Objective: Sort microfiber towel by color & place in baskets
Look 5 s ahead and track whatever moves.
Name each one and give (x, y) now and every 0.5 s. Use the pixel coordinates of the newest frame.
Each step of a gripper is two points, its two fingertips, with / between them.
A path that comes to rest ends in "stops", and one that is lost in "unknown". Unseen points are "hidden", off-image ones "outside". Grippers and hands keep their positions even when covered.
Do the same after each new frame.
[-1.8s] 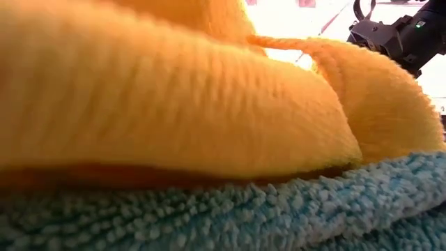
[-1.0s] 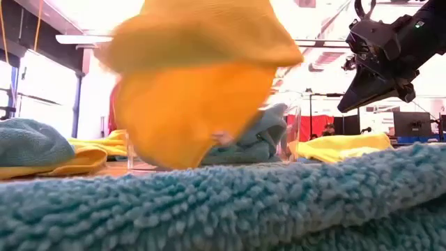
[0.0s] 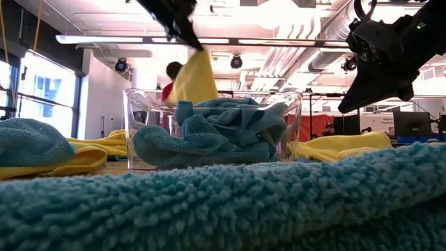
yellow microfiber towel: (194, 91) (196, 113) (199, 136) stops
robot's left gripper: (200, 44)/(200, 44) (207, 102)/(207, 102) (201, 127)/(202, 127) (201, 116)/(205, 116) (195, 66)/(197, 63) (166, 40)/(163, 32) (154, 48)/(148, 41) (153, 49)/(147, 43) stops
robot's right gripper: (340, 111)/(340, 111) (340, 111)/(340, 111) (340, 111)/(340, 111) (340, 111)/(340, 111) (341, 112)/(341, 112) (340, 111)/(340, 111) (336, 107)/(336, 107) (347, 116)/(347, 116) (398, 135)/(399, 135) (395, 146)/(403, 145) (412, 183)/(415, 179)

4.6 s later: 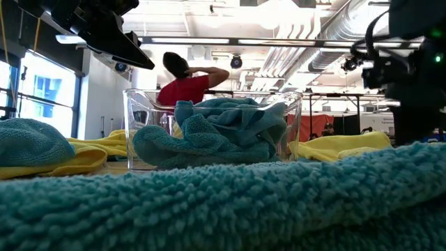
yellow microfiber towel: (387, 160) hidden hidden hidden (227, 101) hidden hidden hidden hidden hidden hidden
robot's left gripper: (152, 51)/(146, 45) (152, 51)/(146, 45) (154, 59)/(149, 55) (156, 61)/(151, 57) (155, 70)/(151, 67) (155, 71)/(150, 68) (154, 71)/(150, 68) (154, 72)/(149, 69) (152, 73)/(149, 69) (146, 65)/(145, 62) (107, 42)/(103, 35)
robot's right gripper: (399, 157)/(407, 153) (411, 177)/(411, 176) (351, 87)/(351, 87) (275, 44)/(275, 44) (226, 89)/(226, 89) (232, 138)/(232, 138) (233, 144)/(236, 144) (234, 109)/(239, 111) (275, 92)/(277, 93) (326, 100)/(326, 100) (341, 95)/(341, 95)

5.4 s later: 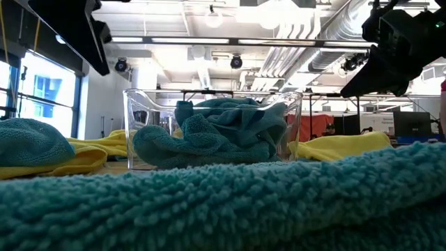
teal microfiber towel: (230, 211) (230, 211) (230, 211) (224, 192) (217, 141) (209, 90) (199, 89) (194, 110) (194, 111) (193, 113) (193, 116)
robot's left gripper: (105, 53)/(98, 43) (187, 52)/(181, 36) (253, 119)/(256, 101) (273, 139)/(273, 137) outside outside (196, 46)/(196, 46) (177, 97)/(177, 97) (176, 106)/(176, 105) (190, 70)/(189, 66) (183, 140)/(181, 140)

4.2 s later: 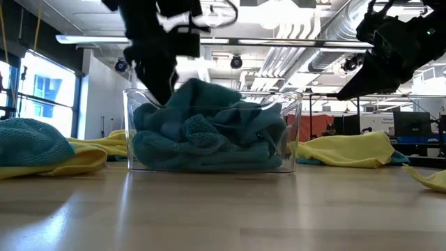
teal microfiber towel: (194, 111) (193, 114) (192, 117) stops
teal microfiber towel: (29, 144) (29, 144) (29, 144) (29, 144) (29, 144) (29, 144) (30, 144) (61, 111) (111, 56) (180, 50) (210, 60)
robot's left gripper: (174, 101)/(172, 99) (192, 92)/(191, 89) (184, 134)/(181, 133) (189, 72)/(189, 68) (150, 33)/(147, 25) (46, 79)/(38, 73) outside (18, 77)/(17, 76) outside outside (220, 1)/(220, 1)

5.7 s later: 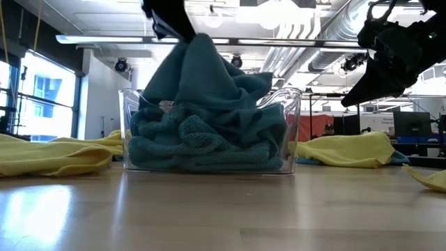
teal microfiber towel: (206, 82) (206, 107) (206, 100) (204, 95) (203, 112) (202, 110) (201, 100) stops
robot's left gripper: (196, 31)/(196, 31) (196, 120)/(196, 120) (197, 100)/(199, 96) (205, 47)/(208, 40) (224, 114)/(226, 111) (223, 96)/(225, 91) (193, 52)/(193, 46) (144, 54)/(142, 48) (122, 46)/(118, 40) (115, 44)/(111, 38) (115, 42)/(110, 36)
robot's right gripper: (342, 105)/(342, 105) (343, 105)/(343, 105) (343, 105)/(343, 105) (343, 106)/(343, 106) (343, 105)/(343, 105) (343, 105)/(343, 105) (343, 106)/(343, 106) (340, 102)/(340, 102) (317, 85)/(323, 86) (340, 119)/(354, 118) (353, 161)/(363, 158)

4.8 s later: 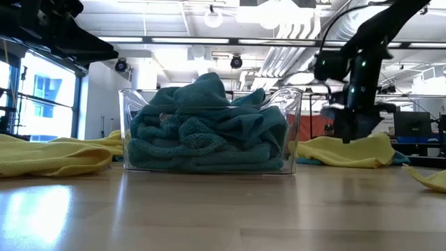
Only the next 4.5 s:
yellow microfiber towel: (346, 151) (345, 135) (344, 119) (344, 123) (344, 133) (341, 133) (335, 126) (317, 109) (275, 65) (245, 67)
teal microfiber towel: (352, 157) (350, 148) (347, 138) (347, 141) (346, 146) (346, 148) stops
robot's right gripper: (346, 147)/(359, 145) (357, 156)/(358, 155) (347, 104)/(348, 104) (344, 105)/(344, 105) (343, 116)/(347, 117) (340, 116)/(345, 117) (340, 116)/(344, 116) (306, 77)/(306, 78) (281, 24)/(282, 24) (239, 34)/(239, 34)

